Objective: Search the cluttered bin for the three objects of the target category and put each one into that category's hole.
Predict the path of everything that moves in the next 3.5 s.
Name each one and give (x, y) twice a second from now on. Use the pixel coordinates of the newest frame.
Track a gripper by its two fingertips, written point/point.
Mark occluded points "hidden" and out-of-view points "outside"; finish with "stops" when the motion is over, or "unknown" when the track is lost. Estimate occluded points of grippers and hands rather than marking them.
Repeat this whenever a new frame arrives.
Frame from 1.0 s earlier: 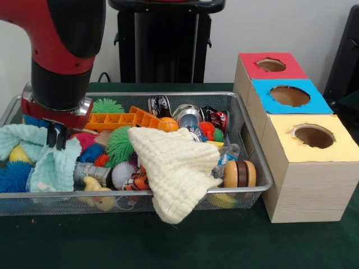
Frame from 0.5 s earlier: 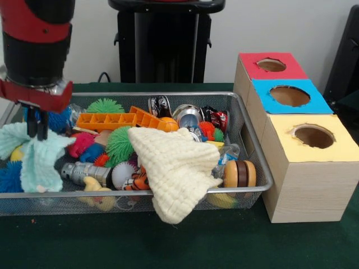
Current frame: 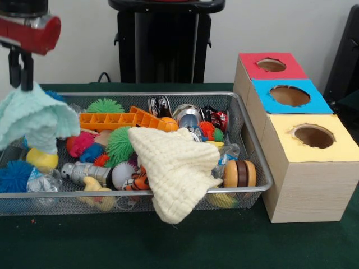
light blue cloth: (33, 118) (58, 73) (138, 57) (132, 96) (116, 185) stops
yellow ball: (43, 159) (51, 155) stops
gripper: (16, 84)/(16, 84) (51, 24)/(51, 24) (127, 9)/(127, 9) (130, 12)/(105, 7) (104, 12)/(74, 6) (102, 21)/(73, 15) (86, 76)/(55, 71) (79, 114)/(51, 109)

